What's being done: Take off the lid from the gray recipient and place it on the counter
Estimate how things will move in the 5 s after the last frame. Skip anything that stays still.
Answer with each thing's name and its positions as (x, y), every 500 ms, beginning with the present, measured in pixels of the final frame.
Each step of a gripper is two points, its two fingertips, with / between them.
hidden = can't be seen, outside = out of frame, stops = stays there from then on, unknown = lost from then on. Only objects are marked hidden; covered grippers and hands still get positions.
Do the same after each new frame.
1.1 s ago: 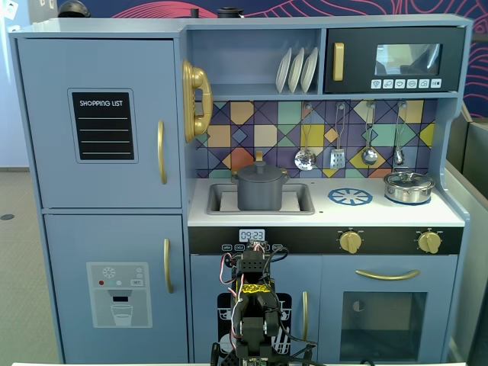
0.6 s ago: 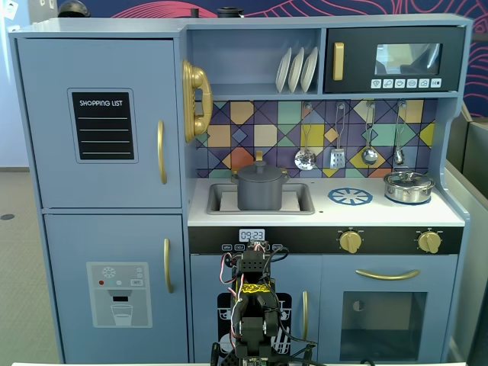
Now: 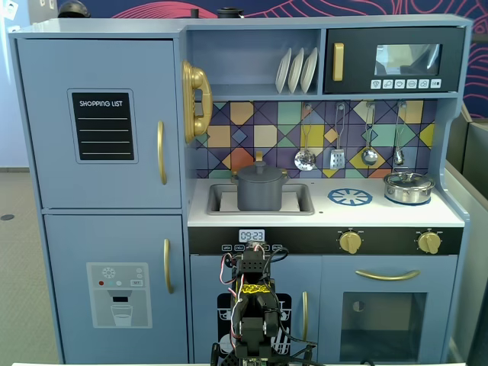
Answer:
gray round pot lid: (260, 172) (260, 172) (260, 172) (260, 172) (260, 172) (260, 172) (260, 172) (260, 172) (261, 170) (262, 165) (299, 161)
black robot gripper: (253, 265)/(258, 265) (252, 218)/(258, 218) (251, 198)/(263, 198) (250, 179)/(268, 179) (249, 166)/(270, 166) (248, 165)/(270, 165) (250, 166)/(269, 166) (254, 166)/(266, 166) (256, 163)/(264, 163) (256, 159)/(265, 159) (294, 155)/(303, 156)

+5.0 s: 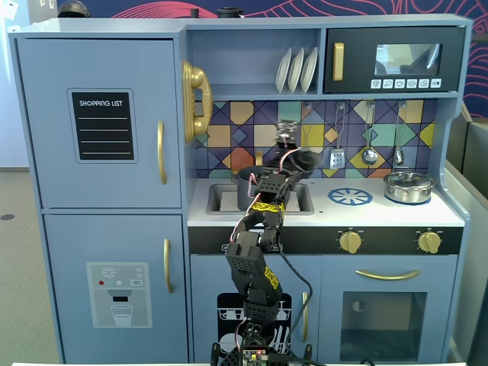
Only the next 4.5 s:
gray round pot lid: (299, 161) (338, 169) (341, 187) (343, 202) (342, 207) stops
black robot gripper: (294, 155)/(303, 156) (332, 163)/(341, 164) (336, 181)/(345, 182) (339, 195)/(347, 196) (338, 199)/(348, 201) (335, 198)/(353, 201) (326, 189)/(346, 192) (284, 200)/(300, 201) (260, 229)/(270, 229) (258, 259)/(264, 259)

